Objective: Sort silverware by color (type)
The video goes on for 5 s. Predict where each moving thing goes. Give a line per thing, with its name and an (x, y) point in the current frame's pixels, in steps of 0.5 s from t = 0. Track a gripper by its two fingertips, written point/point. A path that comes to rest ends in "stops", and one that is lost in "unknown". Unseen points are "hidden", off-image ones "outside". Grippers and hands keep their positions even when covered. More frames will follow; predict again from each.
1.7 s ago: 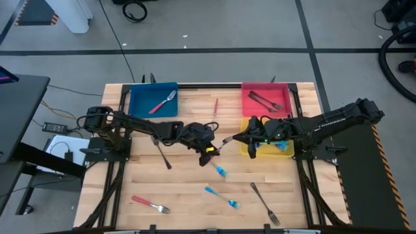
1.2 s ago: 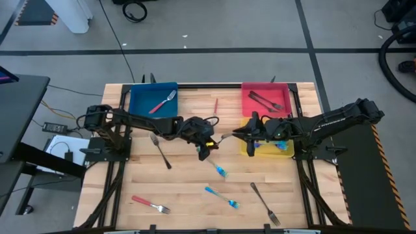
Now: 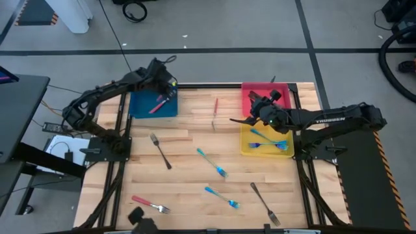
pink-handled fork: (166, 92) (158, 89) (157, 94) (158, 101) stops
robot's left gripper: (169, 89)/(170, 89) (160, 86)/(161, 87) (159, 93)/(160, 93) (159, 96)/(161, 98) (167, 101)/(170, 104) (182, 104)/(184, 108) (199, 124)/(199, 129) (210, 141)/(209, 145) (212, 155)/(210, 159) (213, 161)/(211, 166) (214, 161)/(212, 165)
robot's right gripper: (251, 99)/(254, 96) (247, 92)/(250, 88) (248, 80)/(251, 77) (249, 79)/(252, 75) (251, 86)/(255, 84) (255, 108)/(259, 104) (254, 124)/(258, 120) (254, 122)/(258, 118) (252, 123)/(256, 119) (252, 123)/(255, 120) (249, 127)/(252, 123)

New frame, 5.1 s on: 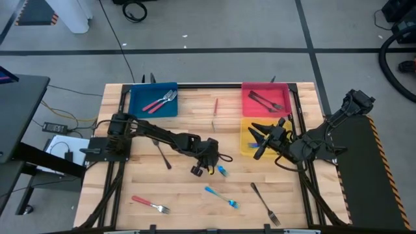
iridescent blue fork: (213, 162) (213, 162) (215, 155) (218, 145) (226, 133) (233, 124) (235, 122) (235, 122) (235, 121) (240, 122) (250, 124)
robot's left gripper: (214, 160)/(212, 165) (214, 156)/(212, 160) (212, 160)/(212, 161) (216, 149)/(216, 149) (227, 130)/(227, 130) (236, 121)/(236, 122) (238, 122)/(238, 123) (238, 122)/(238, 123) (238, 122)/(238, 122) (238, 122)/(238, 123) (232, 121)/(232, 126)
robot's right gripper: (248, 128)/(252, 123) (248, 129)/(251, 125) (248, 129)/(251, 125) (243, 142)/(244, 137) (246, 150)/(247, 146) (242, 143)/(245, 139) (240, 130)/(244, 127) (240, 125)/(244, 122) (238, 119)/(242, 116) (238, 119)/(238, 119) (250, 114)/(250, 114)

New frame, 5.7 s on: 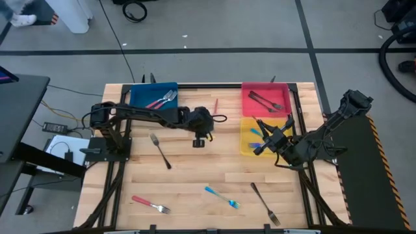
iridescent blue fork: (263, 127) (259, 129) (256, 132) (262, 135) (264, 137) stops
robot's left gripper: (210, 127)/(210, 132) (209, 125)/(209, 130) (209, 121)/(209, 126) (208, 119)/(208, 124) (208, 119)/(208, 124) (210, 122)/(210, 127) (210, 125)/(210, 130) (210, 125)/(210, 130) (208, 130)/(208, 134) (209, 143)/(208, 148) (209, 144)/(208, 148)
robot's right gripper: (257, 121)/(257, 121) (251, 125)/(251, 125) (252, 124)/(252, 124) (266, 133)/(266, 132) (265, 136)/(266, 135) (266, 136)/(267, 133) (266, 157)/(268, 154) (263, 176)/(266, 173) (266, 202)/(271, 198) (265, 210)/(269, 207) (264, 207)/(268, 204)

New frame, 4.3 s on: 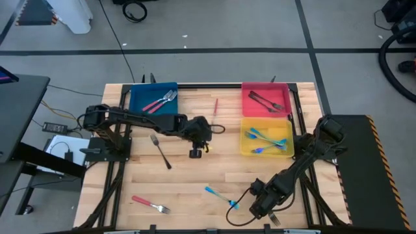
dark metal fork: (265, 204) (265, 204) (266, 204) (265, 202) (261, 189) (255, 164) (246, 129) (243, 112) (243, 104) (242, 103) (245, 91)
robot's left gripper: (209, 139)/(208, 144) (209, 144)/(208, 149) (209, 144)/(208, 148) (209, 144)/(208, 148) (208, 141)/(207, 146) (211, 124)/(211, 128) (220, 118)/(220, 122) (229, 107)/(229, 112) (229, 94)/(230, 99) (229, 94)/(230, 99) (225, 99)/(225, 104)
robot's right gripper: (264, 210)/(268, 206) (263, 208)/(267, 205) (264, 205)/(268, 202) (266, 202)/(267, 201) (261, 193)/(261, 192) (256, 164)/(256, 164) (242, 123)/(242, 123) (237, 105)/(237, 104) (238, 98)/(238, 98) (237, 98)/(237, 98) (243, 87)/(243, 87)

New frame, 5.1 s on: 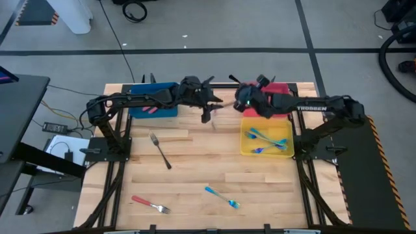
dark metal fork: (246, 88) (256, 79) (261, 84) (262, 89) (264, 94) (266, 98) (266, 102) stops
robot's left gripper: (223, 102)/(223, 107) (204, 97)/(205, 101) (195, 97)/(196, 101) (191, 103)/(192, 106) (191, 108)/(192, 111) (195, 115)/(196, 119) (199, 113)/(200, 117) (208, 107)/(209, 111) (211, 109)/(213, 112) (211, 110)/(213, 113) (215, 114)/(218, 117)
robot's right gripper: (244, 86)/(244, 86) (254, 78)/(254, 77) (259, 84)/(259, 83) (253, 84)/(254, 83) (260, 93)/(260, 92) (265, 98)/(266, 97) (264, 98)/(266, 96) (261, 97)/(263, 95) (254, 96)/(257, 94) (247, 101)/(250, 99) (243, 100)/(246, 98)

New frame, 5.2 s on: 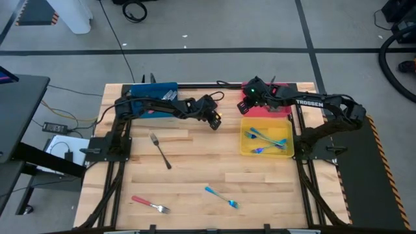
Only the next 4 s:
pink-handled fork: (215, 114) (215, 114) (214, 114) (214, 113) (213, 113) (210, 109) (190, 100) (168, 95) (163, 102)
robot's left gripper: (216, 115)/(219, 118) (217, 114)/(219, 117) (210, 111)/(213, 114) (211, 113)/(214, 116) (210, 114)/(212, 116) (208, 115)/(209, 115) (189, 100)/(189, 100) (161, 95)/(161, 96) (154, 103)/(155, 104)

